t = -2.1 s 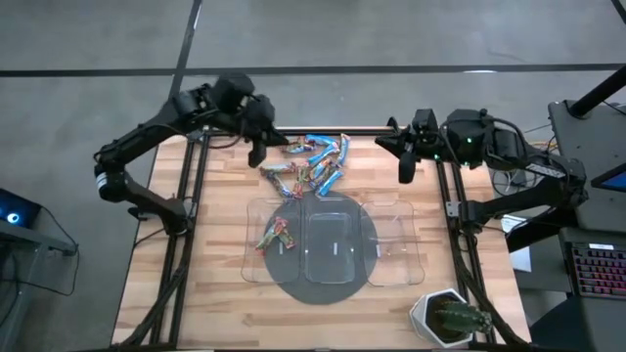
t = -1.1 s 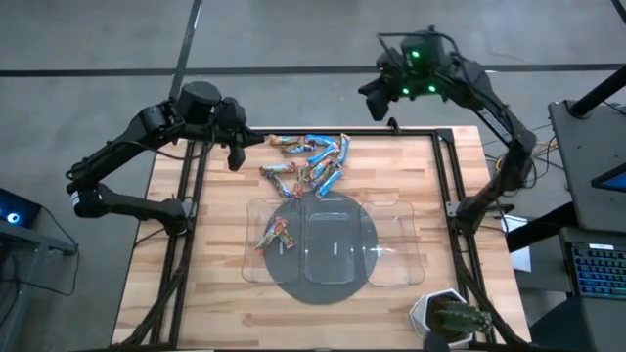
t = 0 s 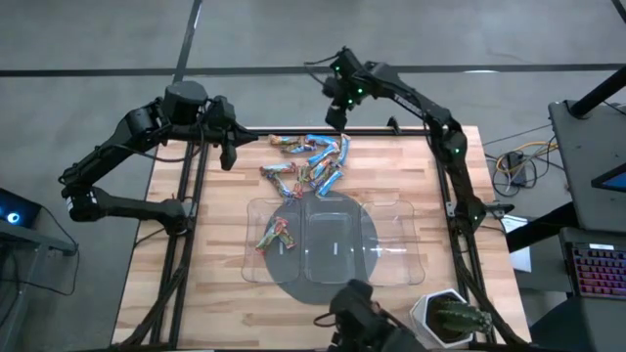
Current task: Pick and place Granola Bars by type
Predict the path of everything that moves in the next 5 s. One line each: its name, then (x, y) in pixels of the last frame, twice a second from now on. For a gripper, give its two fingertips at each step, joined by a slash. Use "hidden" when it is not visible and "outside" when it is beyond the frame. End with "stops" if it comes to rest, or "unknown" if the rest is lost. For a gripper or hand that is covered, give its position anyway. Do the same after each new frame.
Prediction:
blue granola bar: (321, 140) (321, 140) (321, 140) (321, 140) (321, 140) (321, 140) (321, 139) (320, 137) (319, 133) (313, 134) (301, 148)
robot's right gripper: (327, 118)/(331, 107) (326, 136)/(328, 125) (324, 145)/(326, 134) (322, 145)/(324, 135) (322, 146)/(325, 136) (321, 147)/(324, 138) (323, 144)/(325, 139) (325, 143)/(325, 141) (325, 136)/(325, 135) (321, 134)/(321, 133) (308, 151)/(308, 149)

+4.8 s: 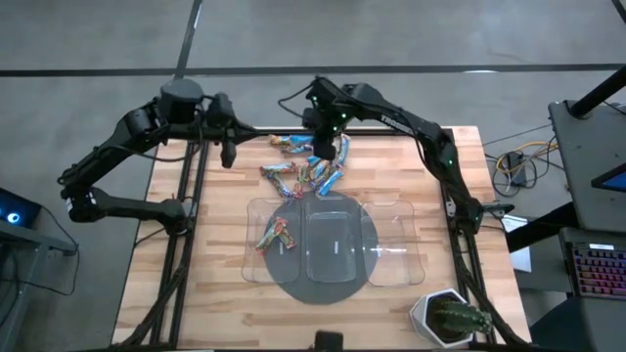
blue granola bar: (305, 141) (294, 159) (283, 178) (271, 195) (266, 205) (266, 208) (267, 214) (268, 218) (272, 220) (283, 221) (286, 221)
robot's left gripper: (259, 133)/(259, 133) (225, 142)/(225, 142) (199, 167)/(199, 167) (196, 174)/(196, 174) stops
robot's right gripper: (312, 144)/(313, 142) (302, 161)/(302, 159) (289, 188)/(289, 186) (279, 201)/(279, 199) (275, 210)/(275, 209) (275, 213)/(275, 211) (277, 220)/(277, 218) stops

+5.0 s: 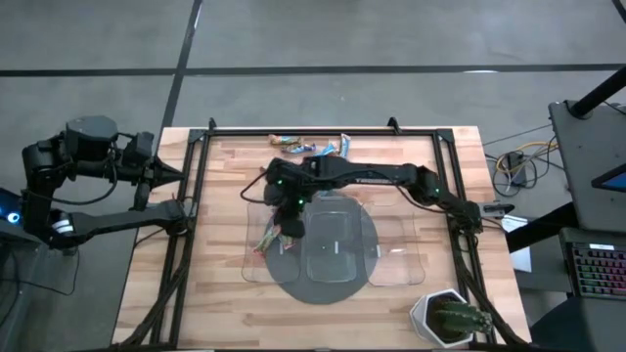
robot's left gripper: (197, 174)/(197, 174) (200, 170)/(200, 170) (205, 159)/(205, 159) (216, 152)/(216, 152) (224, 145)/(224, 145) (240, 120)/(240, 120) (243, 101)/(243, 101) (261, 115)/(261, 115) (262, 136)/(262, 136) (267, 149)/(267, 149) (271, 156)/(271, 156)
robot's right gripper: (274, 222)/(274, 221) (288, 178)/(288, 178) (339, 143)/(339, 143) (374, 124)/(374, 124) (405, 118)/(405, 118) (419, 128)/(419, 128) (419, 130)/(419, 130) (418, 131)/(418, 131) (412, 134)/(412, 134) (408, 140)/(408, 140) (408, 139)/(408, 139)

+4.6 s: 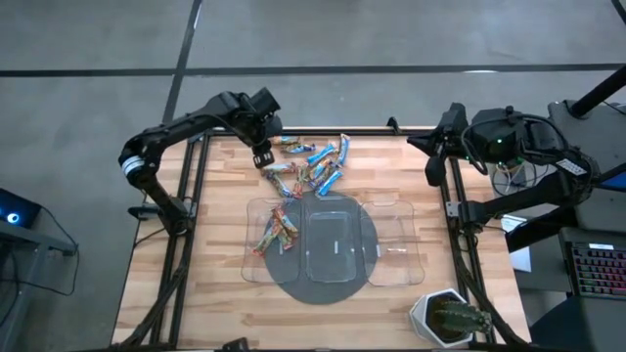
blue and pink granola bar: (278, 168) (278, 168) (278, 168) (278, 168) (278, 168) (278, 168) (278, 168) (278, 168) (279, 167) (277, 167) (277, 155)
robot's left gripper: (269, 150)/(269, 150) (273, 156)/(273, 156) (278, 153)/(278, 153) (280, 162)/(280, 162) (281, 162)/(281, 166) (279, 157)/(281, 168) (280, 161)/(281, 173) (281, 166)/(282, 178) (282, 164)/(283, 171) (280, 167)/(280, 168) (280, 156)/(280, 157)

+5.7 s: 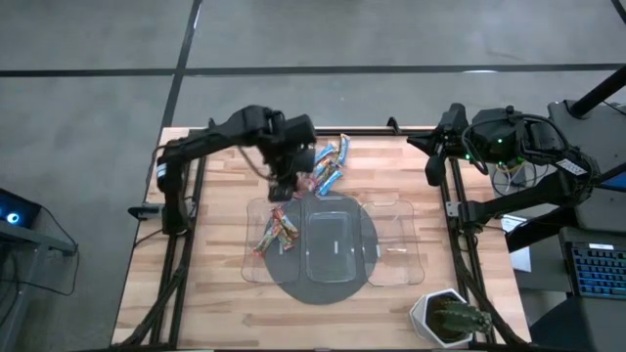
blue and pink granola bar: (289, 186) (278, 213) (272, 228) (277, 265) stops
robot's left gripper: (296, 189)/(295, 190) (277, 218)/(277, 219) (275, 228)/(275, 231) (275, 226)/(275, 235) (281, 197)/(280, 207) (291, 154)/(291, 164) (295, 127)/(300, 134) (297, 130)/(302, 135) (298, 131)/(298, 131) (300, 139)/(300, 139) (301, 158)/(301, 158)

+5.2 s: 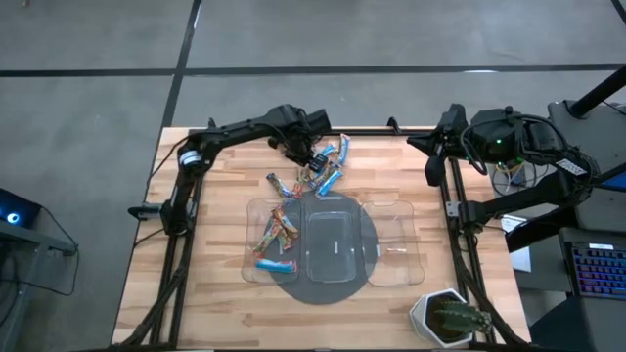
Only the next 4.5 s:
red-ended granola bar: (300, 181) (300, 181) (300, 181) (300, 181) (300, 181) (300, 181) (299, 180) (298, 180) (298, 172) (295, 161)
robot's left gripper: (303, 163)/(303, 163) (300, 172)/(300, 172) (300, 177)/(300, 177) (306, 176)/(306, 176) (303, 173)/(309, 177) (296, 167)/(306, 172) (294, 174)/(304, 178) (297, 176)/(302, 177) (302, 167)/(304, 168) (304, 152)/(306, 154)

